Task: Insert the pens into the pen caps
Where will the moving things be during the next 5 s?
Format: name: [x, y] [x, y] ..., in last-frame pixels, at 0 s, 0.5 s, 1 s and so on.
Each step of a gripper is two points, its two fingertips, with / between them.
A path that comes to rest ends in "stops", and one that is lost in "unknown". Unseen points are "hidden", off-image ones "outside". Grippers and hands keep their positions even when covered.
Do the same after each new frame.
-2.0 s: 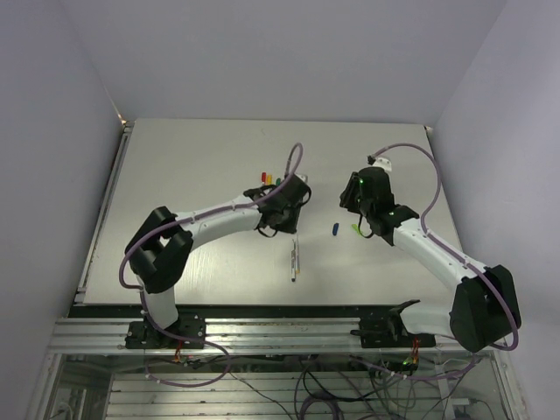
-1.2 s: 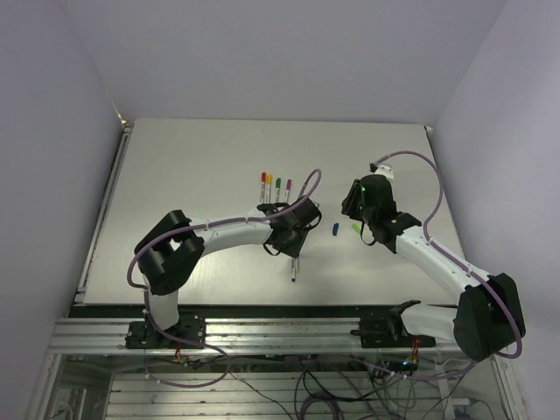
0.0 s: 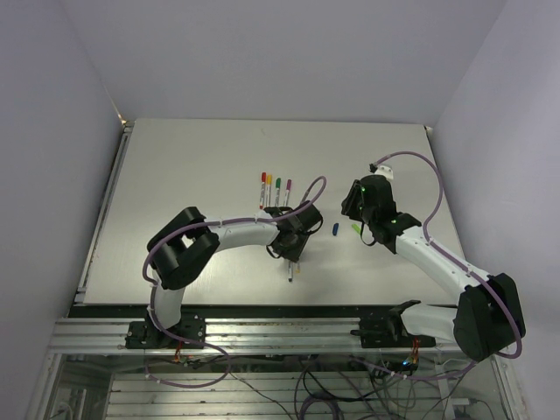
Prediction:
white pen with blue end: [291, 262] [287, 262] [283, 261] [279, 257] [275, 252] [274, 250] [275, 249] [274, 247] [285, 237] [304, 221] [323, 205]
white pen with yellowish end: [298, 253] [303, 254] [307, 257] [315, 259] [323, 260] stops
blue pen cap: [335, 229] [335, 229] [335, 229] [335, 229] [335, 229] [335, 229] [335, 229] [334, 228] [333, 214] [333, 192] [333, 170]
robot's left gripper: [287, 257]/[294, 261] [282, 259]/[288, 263] [283, 263]/[283, 263] [279, 258]/[279, 258] [273, 254]/[273, 254] [276, 247]/[276, 247] [276, 246]/[276, 246] [275, 244]/[275, 244] [281, 238]/[281, 238] [312, 208]/[312, 208] [326, 203]/[326, 203]
robot's right gripper: [344, 203]/[352, 205] [343, 203]/[352, 206] [344, 204]/[352, 206] [342, 218]/[350, 220] [338, 226]/[345, 228] [334, 226]/[341, 227] [334, 226]/[340, 227] [333, 224]/[335, 224] [333, 217]/[334, 217] [335, 171]/[336, 171] [335, 163]/[337, 163]

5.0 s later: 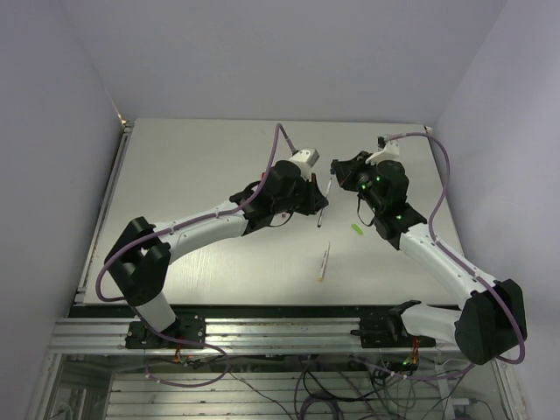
white pen with blue end: [325, 204] [325, 204] [325, 204] [324, 204] [319, 205] [314, 207] [310, 207] [301, 207] [303, 197] [299, 199] [297, 201]
blue pen cap: [333, 168] [333, 169] [332, 172] [329, 178] [322, 181] [316, 184] [313, 185] [304, 186] hidden hidden hidden
robot's left gripper: [327, 202]/[327, 202] [327, 202]/[327, 202] [327, 202]/[327, 202] [326, 201]/[326, 201] [320, 200]/[320, 200] [316, 202]/[316, 202] [312, 201]/[312, 201] [302, 200]/[302, 200] [309, 192]/[309, 192] [300, 200]/[300, 200] [296, 200]/[301, 200]
robot's right gripper: [335, 163]/[336, 164] [335, 165]/[336, 166] [333, 169]/[335, 169] [331, 174]/[332, 174] [321, 181]/[322, 181] [316, 186]/[318, 186] [314, 184]/[315, 184] [323, 155]/[333, 156] [354, 175]/[364, 177] [356, 188]/[370, 191] [355, 203]/[369, 206]

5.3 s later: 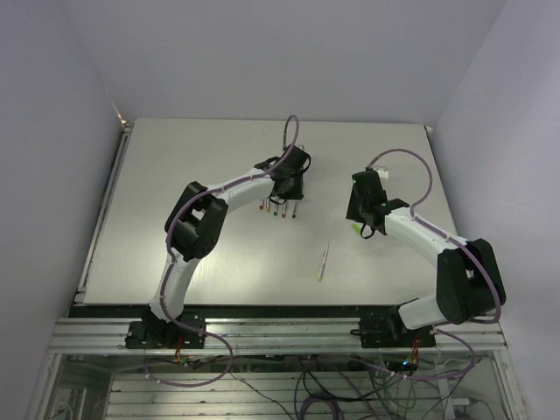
white pen with yellowish end: [324, 262] [324, 262] [324, 262] [324, 262] [324, 262] [324, 262] [323, 261] [322, 261] [320, 260] [314, 257] [313, 253]
light green pen cap: [357, 229] [357, 229] [357, 229] [359, 228] [360, 228] [360, 228] [360, 228] [360, 228] [360, 227] [361, 225] [358, 209]
robot's left gripper: [295, 198]/[301, 198] [307, 218]/[316, 221] [311, 242]/[322, 249] [313, 248]/[327, 259] [313, 251]/[327, 262] [311, 256]/[324, 266] [312, 257]/[325, 268] [316, 258]/[328, 268] [314, 255]/[321, 262] [313, 260]/[313, 260] [312, 254]/[312, 254]
robot's right gripper: [353, 212]/[366, 215] [353, 223]/[363, 225] [358, 223]/[367, 225] [357, 224]/[363, 226] [358, 225]/[361, 225] [359, 223]/[363, 224] [360, 223]/[362, 223] [360, 223]/[362, 223] [361, 223]/[362, 224] [362, 222]/[364, 223] [358, 203]/[360, 203]

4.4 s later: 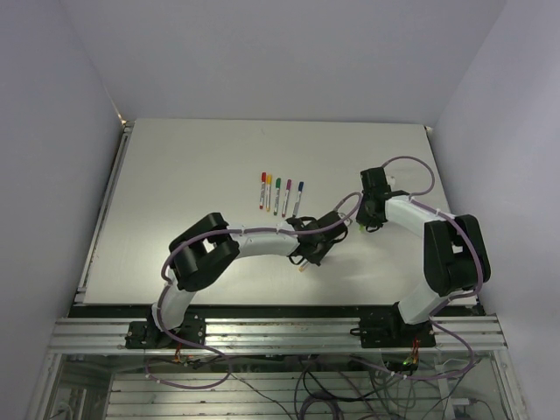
white pen with yellowish end: [314, 257] [313, 256] [315, 229] [326, 215] [334, 206] stops
light green pen cap: [361, 227] [358, 212] [360, 190] [362, 169] [354, 166] [348, 172] [345, 174] [346, 173] [346, 173] [343, 176] [339, 181]
robot's left gripper: [313, 260]/[313, 260] [313, 255]/[313, 255] [316, 227]/[316, 227] [329, 216]/[329, 216] [336, 206]/[336, 206] [338, 206]/[338, 206] [339, 206]/[339, 206] [338, 205]/[338, 205] [338, 205]/[338, 205] stops
robot's right gripper: [362, 222]/[364, 223] [358, 206]/[360, 207] [360, 184]/[362, 185] [364, 162]/[366, 162] [355, 160]/[356, 161] [347, 166]/[348, 167] [346, 167]/[347, 167] [348, 166]/[349, 166] [347, 166]/[348, 167] [344, 172]/[345, 173] [338, 178]/[339, 178]

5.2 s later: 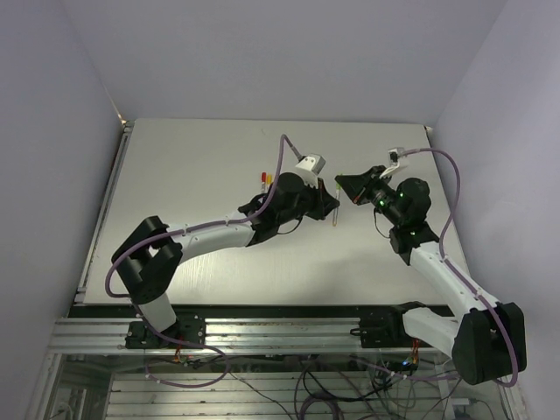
white pen with yellowish end: [336, 204] [330, 204] [325, 203] [327, 201] [330, 201] [318, 200] [309, 200] stops
light green pen cap: [338, 183] [332, 184] [327, 183] [332, 182] [335, 182] hidden hidden hidden hidden [310, 186] [310, 186]
robot's left gripper: [338, 201]/[338, 201] [332, 201]/[332, 201] [326, 199]/[326, 199] [329, 193]/[329, 193] [331, 209]/[331, 209] [319, 196]/[319, 196] [310, 200]/[310, 200] [308, 200]/[312, 200] [309, 188]/[315, 188] [285, 184]/[291, 184] [225, 174]/[231, 172]
robot's right gripper: [337, 178]/[338, 178] [330, 181]/[331, 181] [325, 181]/[326, 181] [324, 170]/[332, 171] [358, 150]/[371, 154] [361, 177]/[374, 182] [359, 181]/[370, 186] [357, 183]/[369, 188] [358, 182]/[370, 187] [385, 191]/[394, 198] [406, 200]/[424, 221]

